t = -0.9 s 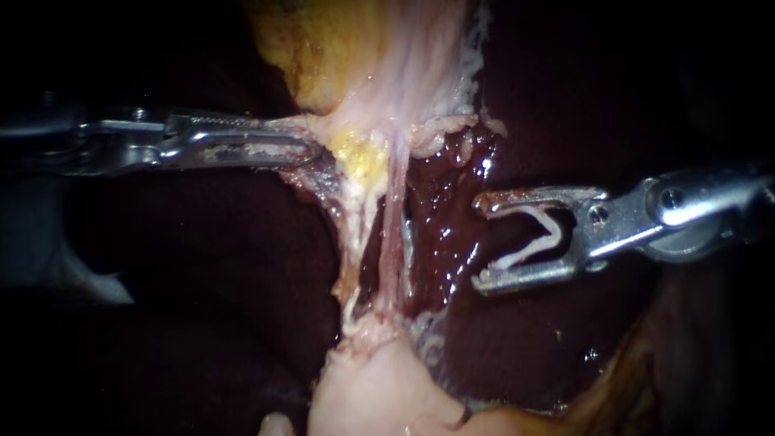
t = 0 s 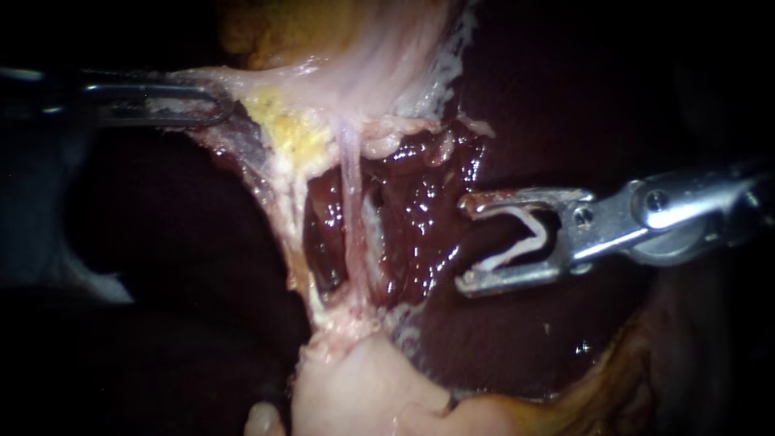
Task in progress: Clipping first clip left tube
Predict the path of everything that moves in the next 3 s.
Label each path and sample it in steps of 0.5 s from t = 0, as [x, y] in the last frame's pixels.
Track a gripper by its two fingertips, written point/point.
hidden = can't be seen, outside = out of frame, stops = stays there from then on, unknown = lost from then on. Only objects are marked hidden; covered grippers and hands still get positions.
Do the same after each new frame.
white surgical clip: [513, 237] [404, 294] [367, 304] [340, 320] [313, 336] [282, 352] [263, 361]
gallbladder with tubes: [331, 94] [337, 97] [339, 98] [340, 99] [340, 100] [337, 105] [334, 110]
left gripper: [232, 107]/[225, 98] [241, 111]/[234, 103] [245, 113]/[237, 104] [247, 113]/[240, 105] stops
right gripper: [461, 205]/[459, 286] [360, 264]/[348, 344] [323, 276]/[318, 350] [299, 293]/[295, 365] [275, 310]/[271, 381] [247, 330]/[240, 397] [227, 341]/[218, 406]

